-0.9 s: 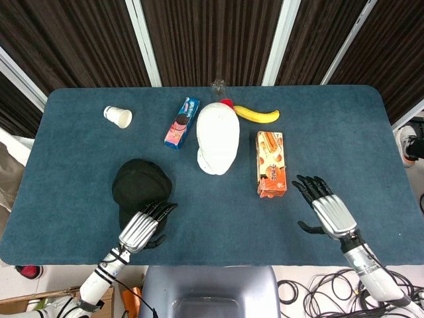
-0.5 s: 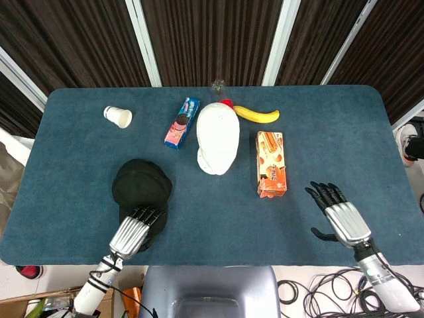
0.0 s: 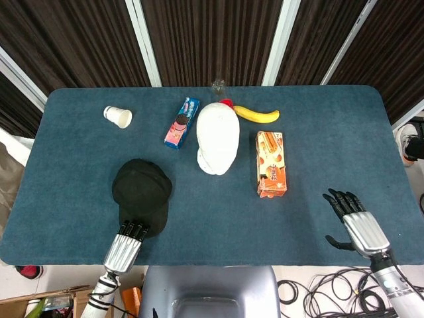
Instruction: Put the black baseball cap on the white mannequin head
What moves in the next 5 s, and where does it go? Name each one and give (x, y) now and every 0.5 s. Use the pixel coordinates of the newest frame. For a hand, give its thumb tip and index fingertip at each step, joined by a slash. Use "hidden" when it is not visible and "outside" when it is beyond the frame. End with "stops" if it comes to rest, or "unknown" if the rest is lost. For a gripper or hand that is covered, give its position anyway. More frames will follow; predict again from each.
black baseball cap: (142, 197) (140, 193) (138, 191) (140, 189) (141, 184) (113, 164) (141, 118) (178, 91) (210, 105) (220, 125) (219, 137)
left robot hand: (142, 234)/(149, 226) (141, 229)/(147, 221) (139, 224)/(145, 216) (135, 220)/(140, 213) (134, 217)/(140, 210) (97, 205)/(99, 195) (123, 161)/(128, 151) (164, 131)/(171, 121) (200, 140)/(208, 133) (205, 158)/(212, 152) (198, 170)/(208, 160)
right robot hand: (326, 237)/(323, 194) (331, 237)/(328, 195) (333, 238)/(331, 196) (333, 237)/(332, 195) (333, 237)/(331, 195) (329, 238)/(327, 197) (336, 234)/(337, 192) (345, 229)/(348, 187) (350, 227)/(355, 186) (350, 228)/(354, 187) (347, 229)/(350, 188)

